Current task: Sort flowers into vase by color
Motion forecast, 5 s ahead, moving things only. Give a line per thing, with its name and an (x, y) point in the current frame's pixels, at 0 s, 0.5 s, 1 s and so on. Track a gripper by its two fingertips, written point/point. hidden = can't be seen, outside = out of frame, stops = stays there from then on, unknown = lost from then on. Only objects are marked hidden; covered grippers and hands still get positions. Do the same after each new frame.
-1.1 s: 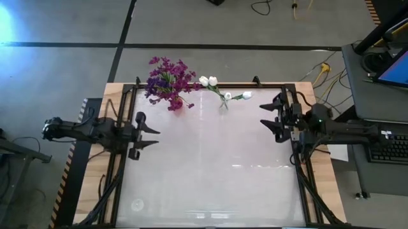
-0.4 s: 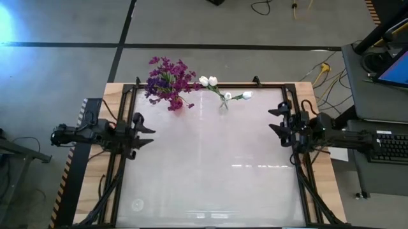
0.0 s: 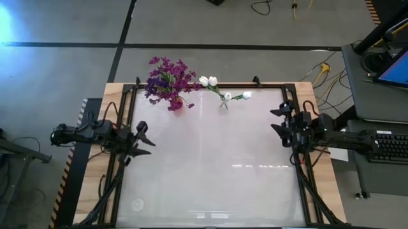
robot's left gripper: (155, 147)/(151, 153) (160, 142)/(158, 149) (161, 130)/(162, 136) (163, 131)/(163, 137) (164, 132)/(164, 138) stops
robot's right gripper: (266, 125)/(265, 113) (260, 130)/(260, 118) (258, 133)/(257, 121) (254, 135)/(254, 124) stops

